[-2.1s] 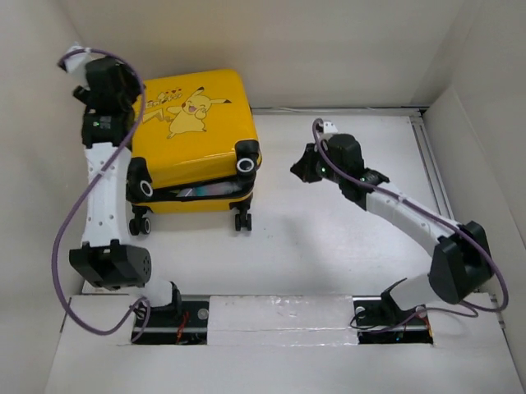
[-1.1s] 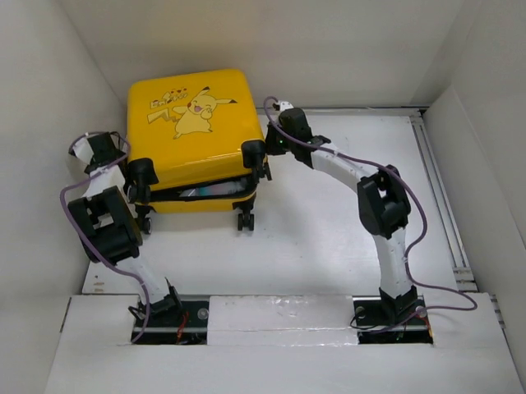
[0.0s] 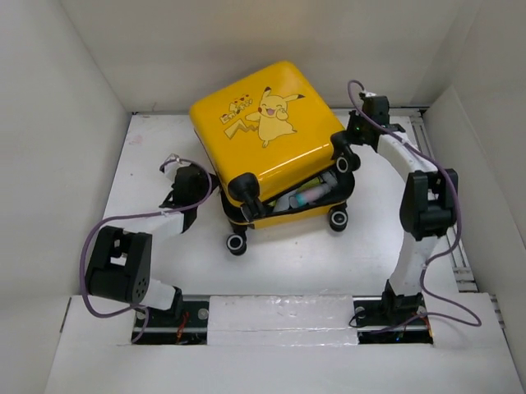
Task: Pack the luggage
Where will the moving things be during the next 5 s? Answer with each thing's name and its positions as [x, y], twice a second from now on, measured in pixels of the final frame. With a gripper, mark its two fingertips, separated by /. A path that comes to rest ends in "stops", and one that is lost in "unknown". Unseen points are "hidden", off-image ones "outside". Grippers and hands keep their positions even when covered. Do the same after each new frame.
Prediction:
yellow Pikachu suitcase: [275, 152] [265, 158] [273, 162] [271, 161] [264, 159] [259, 157] [268, 161] [259, 163] stops
robot's left gripper: [207, 187]/[217, 177] [225, 220]/[238, 212] [225, 217]/[239, 210] [192, 139]/[208, 124] [171, 123]/[183, 107] [173, 166]/[180, 150] [191, 202]/[201, 189] [190, 213]/[202, 201] [188, 198]/[200, 187] [170, 152]/[181, 134] [156, 93]/[167, 75]
robot's right gripper: [341, 138]/[341, 138] [338, 135]/[339, 135] [371, 117]/[386, 123] [358, 173]/[358, 173] [327, 172]/[327, 172] [320, 157]/[320, 157] [306, 127]/[308, 127] [293, 95]/[306, 96] [316, 169]/[316, 169] [341, 195]/[344, 196] [333, 192]/[335, 192]

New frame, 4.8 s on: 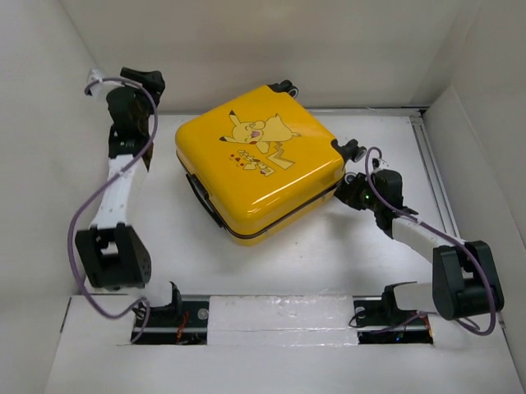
yellow Pikachu suitcase: [262, 163] [260, 161] [254, 162] [251, 163] [251, 163] [251, 163] [251, 163] [251, 163] [252, 161] [255, 156] [255, 155]
robot's left gripper: [148, 94]/[158, 73] [183, 133]/[194, 117] [172, 166]/[178, 149] [149, 140]/[156, 127] [268, 173]/[277, 174] [260, 237]/[270, 238] [241, 238]/[253, 235] [241, 236]/[253, 232] [245, 233]/[259, 230] [254, 223]/[268, 221] [248, 217]/[261, 213]
robot's right gripper: [334, 193]/[336, 194] [330, 194]/[332, 194] [320, 168]/[322, 169] [328, 170]/[329, 170] [329, 197]/[329, 197] [311, 218]/[323, 213] [305, 213]/[315, 207] [305, 211]/[305, 211] [303, 225]/[303, 225] [278, 263]/[278, 263] [296, 234]/[307, 230]

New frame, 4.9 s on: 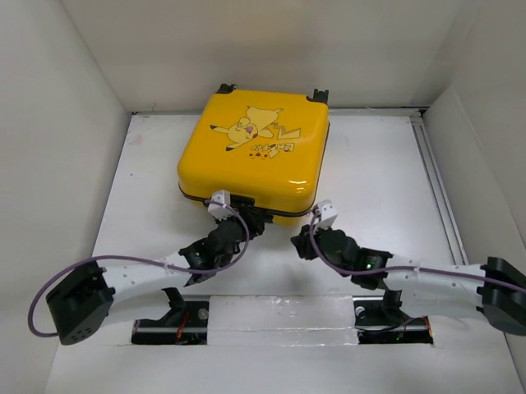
robot's left gripper: [250, 217]/[263, 213] [238, 224]/[256, 218] [240, 224]/[258, 218] [243, 222]/[261, 216] [250, 216]/[268, 211] [257, 214]/[275, 210] [241, 209]/[258, 203] [162, 151]/[174, 132] [174, 163]/[180, 145] [182, 161]/[189, 146] [179, 160]/[188, 146]
robot's right gripper: [291, 238]/[298, 235] [307, 221]/[317, 218] [309, 208]/[319, 203] [303, 209]/[310, 204] [302, 212]/[302, 212] [294, 222]/[294, 222] [275, 218]/[275, 218] [275, 219]/[275, 219] [258, 217]/[258, 217] [217, 209]/[217, 209] [199, 210]/[201, 207]

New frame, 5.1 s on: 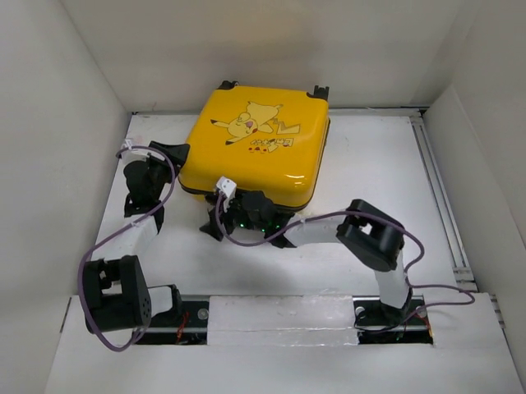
yellow Pikachu suitcase: [255, 151] [255, 151] [255, 151] [259, 153] [263, 162] [261, 158] stops
robot's left gripper: [179, 160]/[188, 146] [177, 159]/[185, 144] [172, 152]/[178, 135] [188, 184]/[193, 167] [193, 212]/[205, 199] [202, 213]/[216, 202] [211, 185]/[224, 177] [204, 180]/[218, 170] [214, 216]/[221, 211] [227, 220]/[232, 216] [229, 221]/[234, 219]
robot's right gripper: [200, 226]/[209, 213] [290, 156]/[290, 156] [335, 151]/[335, 151] [322, 145]/[322, 145] [317, 134]/[317, 134] [301, 100]/[312, 98] [303, 179]/[303, 179] [288, 227]/[296, 220] [281, 229]/[289, 221] [281, 226]/[289, 219] [278, 217]/[278, 217]

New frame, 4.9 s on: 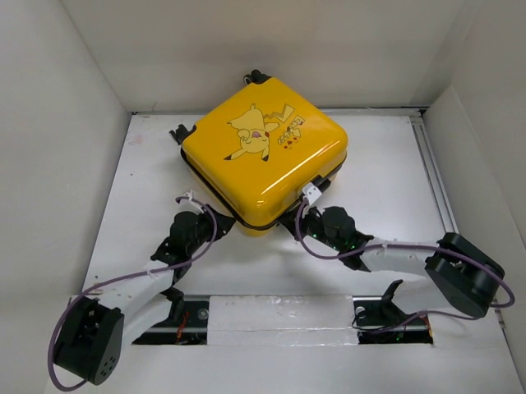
yellow Pikachu suitcase: [262, 155] [264, 154] [265, 154] [267, 156] [266, 168] [267, 168] [268, 169] [274, 167] stops
robot's left gripper: [229, 221]/[234, 218] [240, 230]/[246, 228] [236, 231]/[245, 229] [182, 174]/[199, 154] [176, 162]/[176, 138] [184, 148]/[180, 127] [181, 134]/[180, 132] [183, 155]/[181, 139] [188, 172]/[184, 152] [194, 173]/[188, 152] [183, 180]/[174, 159]
robot's right gripper: [279, 217]/[279, 217] [264, 236]/[264, 236] [247, 233]/[247, 233] [252, 238]/[252, 238] [247, 256]/[247, 256] [246, 256]/[246, 256] [248, 255]/[248, 255] [273, 249]/[273, 249] [276, 250]/[276, 250] [271, 253]/[271, 253] [269, 253]/[269, 253]

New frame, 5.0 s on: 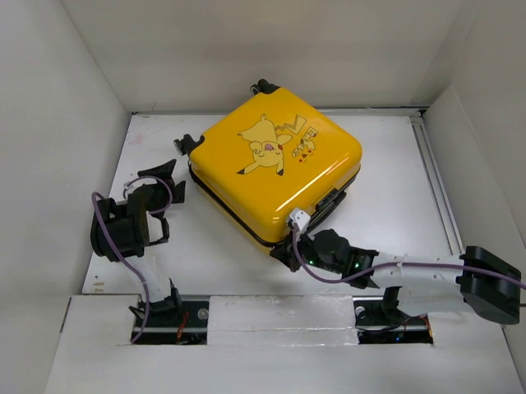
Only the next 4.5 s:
yellow Pikachu suitcase: [274, 167] [274, 167] [274, 167] [274, 167] [274, 167] [267, 162] [256, 160] [249, 160] stops
robot's left gripper: [183, 181]/[174, 159] [172, 146]/[164, 126] [179, 143]/[174, 122] [185, 142]/[183, 121] [191, 140]/[188, 126] [185, 152]/[182, 139] [169, 175]/[170, 163] [167, 182]/[170, 170] [163, 176]/[166, 163] [161, 187]/[163, 174]
robot's right gripper: [269, 253]/[269, 253] [269, 254]/[269, 254] [267, 254]/[267, 254] [265, 254]/[265, 254] [266, 253]/[266, 253] [290, 245]/[290, 245] [302, 225]/[302, 225] [308, 219]/[308, 219] [305, 218]/[305, 218] [295, 230]/[295, 230]

